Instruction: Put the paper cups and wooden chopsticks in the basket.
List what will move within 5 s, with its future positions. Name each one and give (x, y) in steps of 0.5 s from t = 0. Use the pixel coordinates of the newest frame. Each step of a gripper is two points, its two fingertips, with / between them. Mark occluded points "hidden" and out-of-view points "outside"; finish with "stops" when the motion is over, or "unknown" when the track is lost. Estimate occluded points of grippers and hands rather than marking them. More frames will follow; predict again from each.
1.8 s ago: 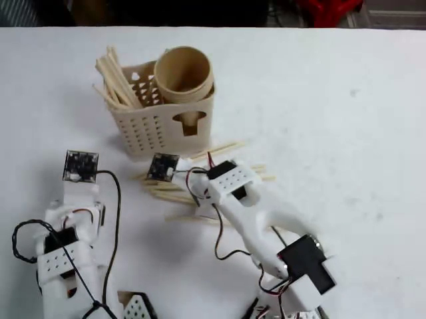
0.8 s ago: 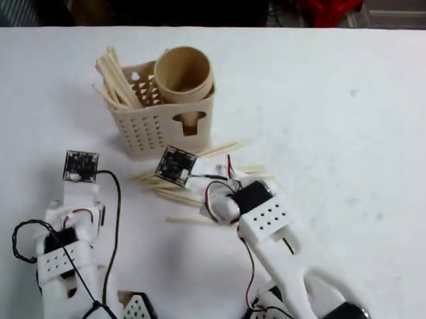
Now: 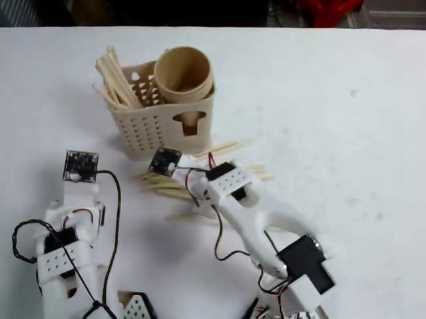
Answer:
wooden chopstick: (213, 199) (213, 201) (213, 203) (210, 204) (199, 208) (190, 197) (134, 96) (104, 47) (112, 64) (125, 88) (130, 97)
wooden chopstick: (205, 190) (205, 190) (205, 190) (202, 194) (196, 203) (191, 205) stops
wooden chopstick: (217, 203) (218, 207) (218, 210) (217, 211) (213, 217) (212, 221) stops
right gripper: (201, 204)/(207, 191) (201, 207)/(207, 194) (201, 209)/(207, 196) (197, 211)/(202, 199) (193, 209)/(195, 203) (181, 195)/(183, 191) (118, 83)/(122, 79) (76, 24)/(83, 19) (107, 76)/(113, 68) (159, 155)/(163, 144) (186, 207)/(190, 195)

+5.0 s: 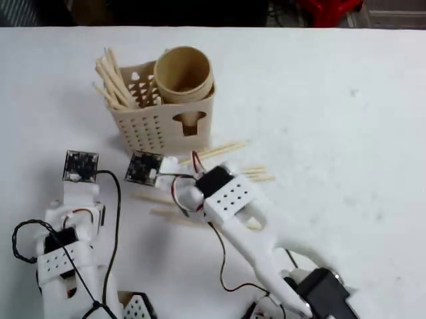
wooden chopstick: (191, 205) (193, 207) (198, 210) (174, 177) (95, 61) (108, 47) (121, 49) (144, 92) stops
wooden chopstick: (228, 227) (228, 227) (228, 231) (226, 235) stops
right gripper: (186, 207)/(190, 195) (187, 211)/(190, 201) (186, 209)/(188, 205) (168, 177)/(172, 173) (98, 69)/(102, 65) (91, 29)/(97, 25) (106, 27)/(111, 25) (130, 81)/(146, 72) (209, 136)/(221, 128) (237, 154)/(249, 151) (231, 157)/(241, 154)

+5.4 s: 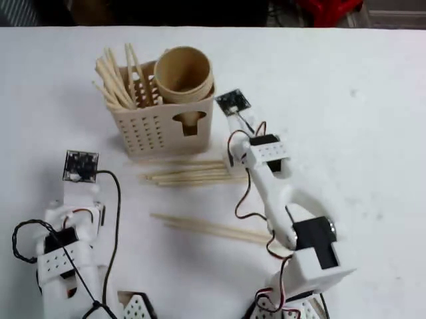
wooden chopstick: (212, 225) (212, 225) (212, 225) (212, 222) (200, 198) (168, 144) (132, 84) hidden (146, 92) stops
wooden chopstick: (203, 178) (202, 191) stops
wooden chopstick: (216, 181) (216, 198) stops
wooden chopstick: (209, 175) (210, 191) stops
right gripper: (233, 169)/(242, 165) (230, 193)/(238, 187) (204, 225)/(208, 213) (199, 222)/(200, 216) (190, 196)/(193, 191) (156, 136)/(159, 132) (116, 70)/(120, 66) (105, 54)/(116, 42) (169, 147)/(179, 136) (194, 221)/(195, 208) (204, 233)/(204, 224)

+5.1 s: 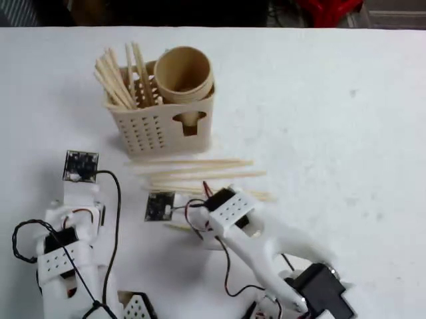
wooden chopstick: (226, 237) (220, 224) (170, 126) (125, 53) (109, 47) (114, 63) (132, 94) stops
wooden chopstick: (202, 191) (202, 191) (202, 191) (202, 191) (202, 191) (202, 191) (202, 191) (202, 191) (202, 191) (205, 191) (190, 173)
right gripper: (206, 237)/(207, 229) (203, 218)/(205, 213) (156, 118)/(161, 114) (112, 39)/(118, 35) (91, 29)/(98, 24) (128, 54)/(139, 46) (206, 100)/(221, 91) (211, 176)/(217, 165) (198, 195)/(201, 184) (199, 193)/(201, 186) (185, 176)/(188, 171)

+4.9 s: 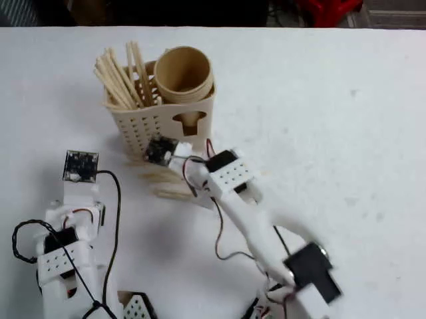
wooden chopstick: (206, 191) (145, 122) (93, 64) (83, 56) (104, 73) (129, 97) (129, 97) (129, 97) (127, 97) (122, 97) (122, 97)
wooden chopstick: (208, 177) (208, 177) (208, 177) (208, 177) (208, 177) (208, 177) (208, 177) (208, 177) (208, 179) (208, 184) (208, 189)
wooden chopstick: (196, 169) (196, 169) (196, 169) (196, 169) (196, 169) (196, 169) (196, 169) (196, 169) (196, 172) (197, 179) (197, 181)
wooden chopstick: (183, 162) (183, 162) (183, 162) (183, 162) (183, 162) (183, 162) (183, 162) (183, 162) (183, 164) (182, 169) (183, 171)
right gripper: (199, 192)/(201, 187) (148, 132)/(152, 127) (97, 75)/(103, 71) (78, 57)/(83, 52) (99, 64)/(109, 53) (129, 78)/(144, 61) (171, 111)/(184, 99) (213, 145)/(223, 137) (236, 169)/(245, 164) (233, 181)/(240, 175) (231, 196)/(238, 188)

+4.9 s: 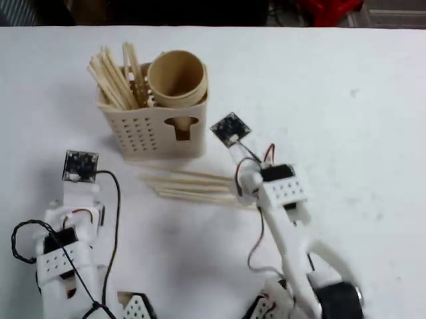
wooden chopstick: (216, 201) (216, 201) (216, 201) (216, 201) (216, 200) (209, 186) (201, 171) (176, 137) (126, 71) (105, 47) (123, 116)
wooden chopstick: (212, 199) (212, 199) (212, 199) (212, 199) (212, 197) (206, 185) (200, 173) (175, 139) (125, 73) (102, 48) hidden
right gripper: (241, 192)/(248, 185) (194, 213)/(198, 201) (188, 211)/(190, 198) (192, 203)/(196, 191) (196, 199)/(198, 194) (189, 180)/(192, 175) (182, 161)/(186, 156) (154, 120)/(159, 115) (92, 45)/(99, 39) (67, 16)/(75, 10) (74, 28)/(89, 15)

